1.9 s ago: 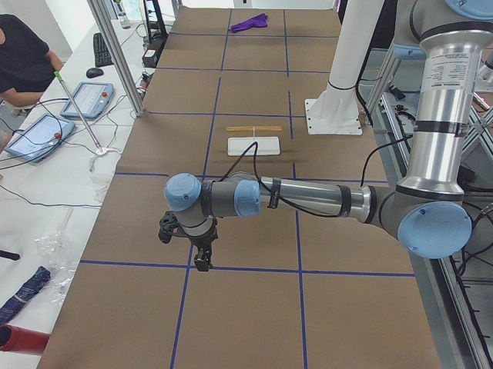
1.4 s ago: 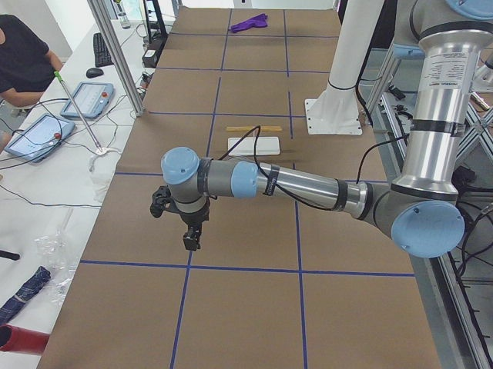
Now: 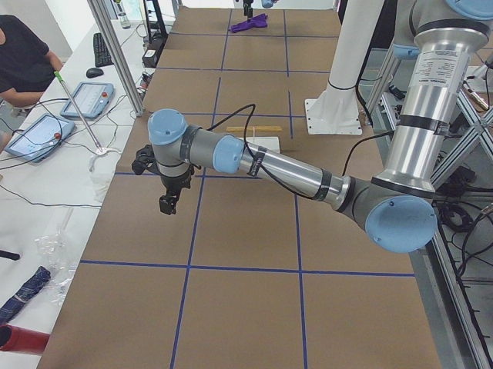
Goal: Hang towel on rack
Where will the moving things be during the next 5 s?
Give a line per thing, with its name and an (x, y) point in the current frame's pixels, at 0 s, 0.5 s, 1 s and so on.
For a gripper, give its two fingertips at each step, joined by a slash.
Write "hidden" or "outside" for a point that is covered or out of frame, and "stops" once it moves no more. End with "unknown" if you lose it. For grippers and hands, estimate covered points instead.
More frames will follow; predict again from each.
purple towel: (250, 23) (250, 23) (250, 23) (249, 24) (239, 24) (223, 21) (210, 23) (211, 38) (214, 51) (222, 57) (229, 63)
robot's left gripper: (173, 212)/(187, 189) (172, 210)/(186, 187) (172, 209)/(186, 186) (172, 208)/(186, 185) (170, 205)/(185, 183) (160, 195)/(177, 174) (159, 176)/(172, 155) (175, 149)/(180, 127) (202, 114)/(200, 92) (221, 88)/(214, 68) (220, 79)/(212, 60)
robot's right gripper: (250, 21)/(246, 15) (254, 24)/(250, 18) (255, 25)/(251, 18) (251, 24)/(250, 22) (243, 18)/(242, 17) (225, 6)/(224, 5) (210, 12)/(210, 12) (209, 28)/(209, 28) (216, 41)/(215, 40) (222, 46)/(222, 46) (231, 52)/(230, 51)

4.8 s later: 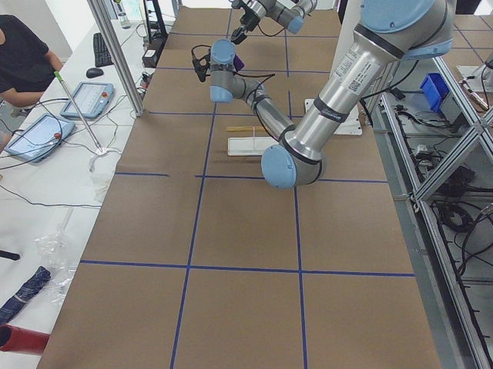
purple towel: (227, 62) (231, 66) (232, 67) (233, 67) (229, 73) (224, 80) (222, 85) (227, 82) (215, 71) (228, 74) (241, 77)
robot's left gripper: (222, 81)/(214, 62) (220, 76)/(212, 57) (225, 73)/(217, 54) (228, 71)/(221, 55) (226, 62)/(225, 61) (224, 61)/(224, 61) (221, 61)/(220, 60) (220, 57)/(220, 56) (215, 44)/(215, 43) (219, 40)/(219, 40) (237, 48)/(237, 48)
robot's right gripper: (228, 49)/(227, 49) (233, 53)/(232, 53) (233, 52)/(233, 52) (233, 52)/(233, 51) (233, 52)/(233, 51) (234, 51)/(233, 50) (240, 51)/(234, 49) (241, 42)/(236, 39) (234, 21)/(231, 15) (235, 11)/(233, 2) outside

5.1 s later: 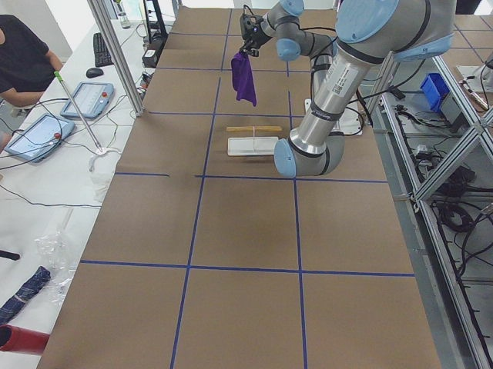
purple towel: (243, 78) (248, 93) (253, 108) (254, 122) (253, 131) (252, 136) (250, 140) stops
robot's left gripper: (240, 51)/(240, 51) (253, 67)/(253, 66) (253, 91)/(253, 90) (250, 110)/(250, 109) (246, 131)/(246, 131) (246, 143)/(246, 142) (245, 148)/(243, 140) (232, 149)/(233, 137) (207, 156)/(214, 144) (185, 179)/(196, 162) (172, 219)/(185, 198)
robot's right gripper: outside outside (245, 1)/outside (247, 2)/outside (248, 2)/outside (248, 1)/outside (245, 3)/outside (246, 4)/outside stops

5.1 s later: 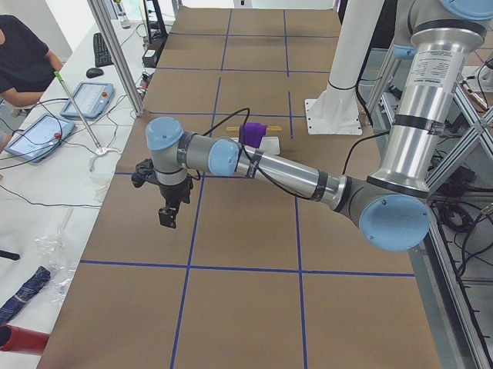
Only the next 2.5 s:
robot's left gripper: (173, 226)/(186, 204) (188, 261)/(199, 235) (200, 267)/(208, 240) (204, 260)/(210, 233) stops

